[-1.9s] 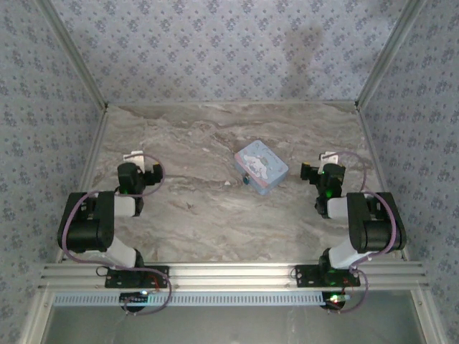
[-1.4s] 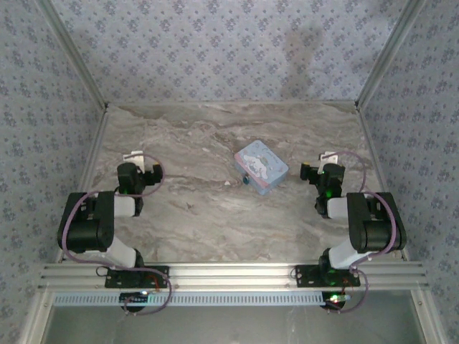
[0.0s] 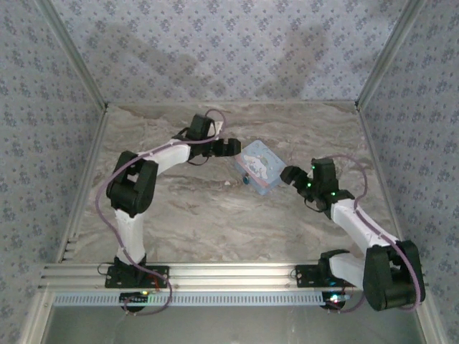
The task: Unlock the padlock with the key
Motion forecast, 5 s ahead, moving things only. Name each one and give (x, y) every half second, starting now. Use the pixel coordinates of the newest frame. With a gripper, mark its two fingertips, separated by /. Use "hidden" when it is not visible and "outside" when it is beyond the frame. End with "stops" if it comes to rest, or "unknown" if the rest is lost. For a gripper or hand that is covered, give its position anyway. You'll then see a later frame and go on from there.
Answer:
light blue tin box: (261, 167) (256, 166) (252, 166) (244, 167) (235, 168) stops
small teal padlock: (246, 179) (246, 181) (245, 182) (239, 184) (231, 186) stops
small silver keys on a ring: (190, 206) (190, 206) (190, 206) (190, 206) (190, 206) (190, 206) (190, 206) (190, 206) (190, 206) (190, 206) (199, 198)
robot's left gripper: (222, 151)/(239, 149) (236, 154)/(249, 153) (228, 167)/(241, 165) (210, 175)/(224, 173) (189, 175)/(206, 171) (180, 213)/(193, 206) (188, 206)/(198, 199) (189, 209)/(197, 202) (186, 210)/(193, 204) (187, 211)/(190, 207) (188, 208)/(188, 208)
robot's right gripper: (284, 174)/(298, 186) (275, 170)/(287, 180) (267, 157)/(278, 165) (245, 156)/(257, 162) (253, 161)/(267, 166) (259, 171)/(275, 175) (264, 179)/(279, 183) (269, 181)/(284, 185) stops

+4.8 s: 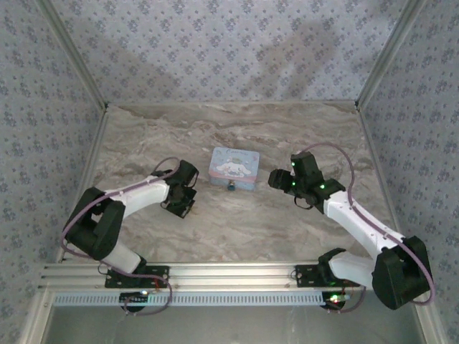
small silver keys on a ring: (190, 206) (212, 186) (233, 165) (245, 157) (252, 158) (257, 159) (259, 161) (260, 164) stops
robot's left gripper: (189, 208)/(189, 208) (197, 193)/(197, 193) (232, 158)/(232, 157) (243, 155)/(244, 155) (250, 158)/(250, 158) (254, 158)/(254, 158) (256, 160)/(256, 160) (257, 165)/(257, 165) stops
robot's right gripper: (273, 179)/(287, 183) (270, 176)/(283, 180) (263, 171)/(272, 173) (255, 162)/(259, 165) (251, 158)/(256, 158) (252, 165)/(258, 163) (254, 166)/(260, 164) (259, 166)/(265, 162) (257, 166)/(261, 163) (255, 168)/(262, 162) (256, 172)/(262, 166)

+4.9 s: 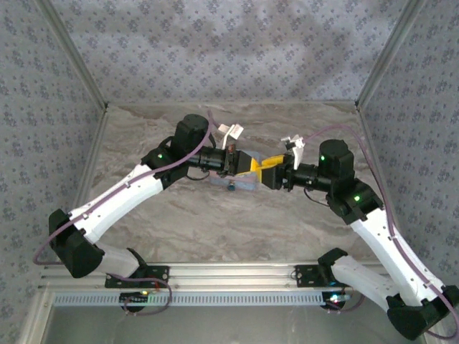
small silver keys on a ring: (259, 167) (262, 166) (262, 164) (262, 167) (262, 168) (262, 168) (261, 168) (261, 167) (260, 162) (258, 156) (257, 150)
robot's left gripper: (258, 168)/(258, 168) (260, 165)/(260, 165) (260, 164)/(260, 164) (260, 166)/(260, 166) (261, 168)/(261, 168) (261, 168)/(261, 168) (260, 168)/(260, 168) (259, 167)/(262, 166) (240, 163)/(249, 159) (248, 159)/(252, 160) (251, 159)/(254, 160)
robot's right gripper: (255, 171)/(262, 165) (257, 173)/(260, 169) (259, 169)/(259, 169) (256, 172)/(263, 164) (259, 172)/(265, 164) (258, 172)/(263, 166) (260, 169)/(262, 168) (261, 167)/(261, 167) (263, 155)/(263, 154) (265, 147)/(265, 147) (263, 145)/(263, 145)

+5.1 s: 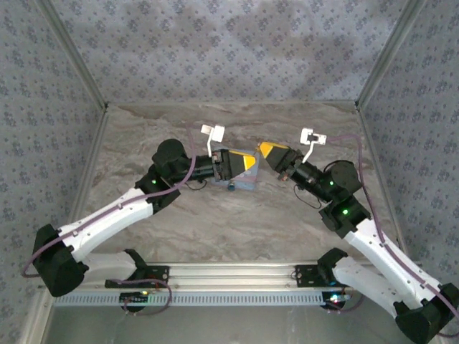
small silver keys on a ring: (257, 148) (255, 149) (257, 151) (257, 176) (259, 192) (257, 192) (256, 192) (255, 185) (256, 174) (256, 170) (259, 167)
robot's left gripper: (253, 158)/(254, 160) (255, 157)/(256, 158) (255, 159)/(255, 159) (252, 179)/(253, 179) (255, 196)/(255, 196) (254, 197)/(254, 197) (253, 198)/(253, 198) (238, 170)/(242, 170) (235, 169)/(240, 168) (247, 161)/(250, 162) (253, 165)/(255, 166)
robot's right gripper: (262, 145)/(262, 145) (260, 145)/(260, 145) (262, 149)/(263, 149) (278, 159)/(285, 159) (262, 180)/(264, 179) (258, 189)/(259, 188) (259, 191)/(259, 190) (259, 182)/(259, 182) (261, 167)/(261, 167) (260, 164)/(260, 164) (265, 157)/(265, 157)

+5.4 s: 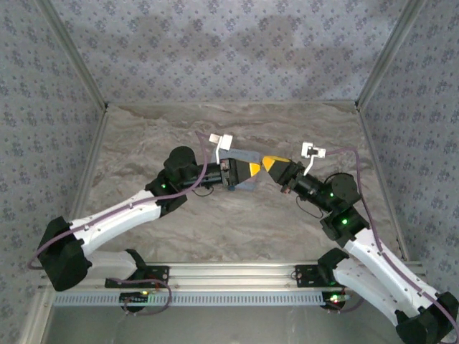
small silver keys on a ring: (261, 165) (261, 165) (258, 172) (255, 182) (255, 189) (254, 186) (253, 186) (254, 186) (257, 185) (260, 181) hidden
robot's left gripper: (258, 167)/(259, 167) (259, 166)/(259, 166) (254, 163)/(254, 163) (249, 184)/(249, 184) (251, 186)/(251, 186) (251, 186)/(251, 186) (250, 187)/(251, 187) (251, 186)/(251, 186) (253, 189)/(253, 189) (226, 170)/(233, 171) (213, 196)/(233, 194)
robot's right gripper: (264, 159)/(264, 159) (265, 160)/(265, 160) (270, 166)/(276, 164) (270, 171)/(277, 171) (255, 183)/(257, 179) (254, 185)/(254, 183) (254, 186)/(254, 186) (254, 187)/(254, 187) (255, 190)/(255, 189) (264, 178)/(264, 178) (266, 151)/(266, 151)

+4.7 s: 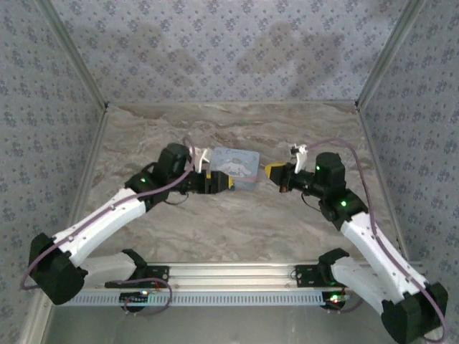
small teal padlock: (231, 186) hidden hidden hidden (236, 184) (239, 185) (239, 184) stops
robot's left gripper: (220, 183)/(231, 182) (213, 195)/(233, 193) (220, 188)/(240, 188) (226, 184)/(245, 188) (235, 186)/(250, 191) (239, 186)/(251, 191) (241, 187)/(252, 191) (245, 187)/(254, 189) (244, 187)/(255, 190) (245, 189)/(248, 189) (246, 190)/(247, 190)
robot's right gripper: (267, 168)/(267, 168) (262, 141)/(263, 141) (256, 135)/(256, 135) (252, 142)/(252, 142) (249, 145)/(250, 145) (249, 144)/(250, 144) (249, 144)/(249, 144) (248, 143)/(249, 143) (249, 146)/(250, 146) stops

